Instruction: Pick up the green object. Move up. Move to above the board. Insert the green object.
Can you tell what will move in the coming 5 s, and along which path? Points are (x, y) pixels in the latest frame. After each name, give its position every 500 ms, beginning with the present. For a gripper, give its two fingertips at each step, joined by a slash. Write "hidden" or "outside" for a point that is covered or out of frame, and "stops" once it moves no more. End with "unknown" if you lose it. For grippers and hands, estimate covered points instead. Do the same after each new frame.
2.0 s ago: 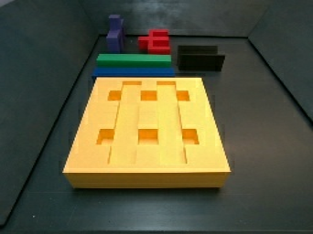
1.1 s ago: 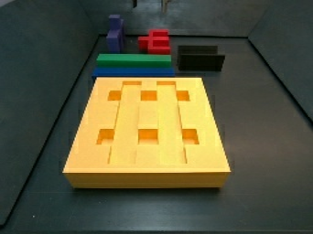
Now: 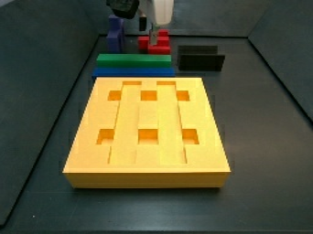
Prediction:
robot gripper: (143, 31)/(153, 45) (149, 39)/(149, 55) (134, 46)/(133, 62) (133, 53)/(132, 67) (133, 54)/(132, 67) (133, 56)/(132, 67) (133, 59)/(132, 67) (135, 58)/(134, 65) (135, 60)/(134, 67) (137, 55)/(136, 63) outside

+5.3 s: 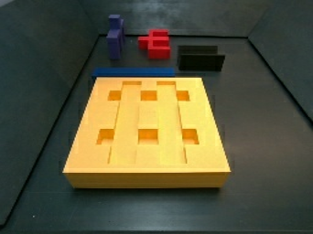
green rectangular bar: hidden hidden hidden hidden hidden hidden hidden (134, 24) (132, 65) (130, 94) (125, 111)
robot gripper: outside outside outside outside outside outside outside (119, 18)/(154, 18) (118, 52)/(151, 52) (118, 84)/(147, 85) (113, 101)/(141, 102)

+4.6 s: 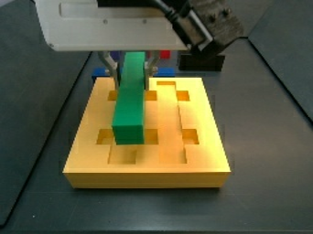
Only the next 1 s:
green rectangular bar: (130, 100) (124, 114) (123, 120)
robot gripper: (118, 90)/(147, 90) (112, 104)/(140, 104) (112, 110)/(139, 110)

